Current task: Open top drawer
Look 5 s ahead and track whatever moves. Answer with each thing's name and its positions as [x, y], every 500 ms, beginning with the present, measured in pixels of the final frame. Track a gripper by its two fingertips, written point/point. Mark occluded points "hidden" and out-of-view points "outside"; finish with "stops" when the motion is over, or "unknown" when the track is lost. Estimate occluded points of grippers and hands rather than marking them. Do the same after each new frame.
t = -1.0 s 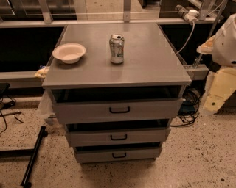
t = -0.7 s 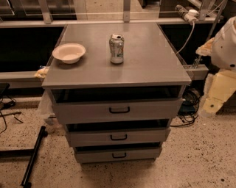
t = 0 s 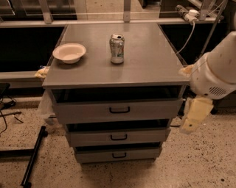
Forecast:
robot gripper with yellow fingers: [180, 72]/[185, 132] [164, 85]/[168, 141] [159, 92]/[160, 144] [159, 95]/[159, 145] [157, 95]/[155, 143] [152, 94]/[150, 139] [147, 93]/[146, 134] [144, 92]/[144, 132] [142, 93]/[143, 132] [145, 94]/[145, 134] [147, 96]/[149, 137]

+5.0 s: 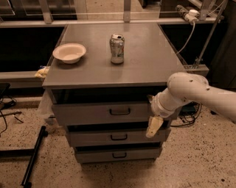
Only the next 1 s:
grey drawer with black handle: [118, 108] [118, 111] [119, 115]
robot gripper with yellow fingers: [147, 96]/[149, 137] [151, 101]/[154, 143] [154, 106]/[159, 151]

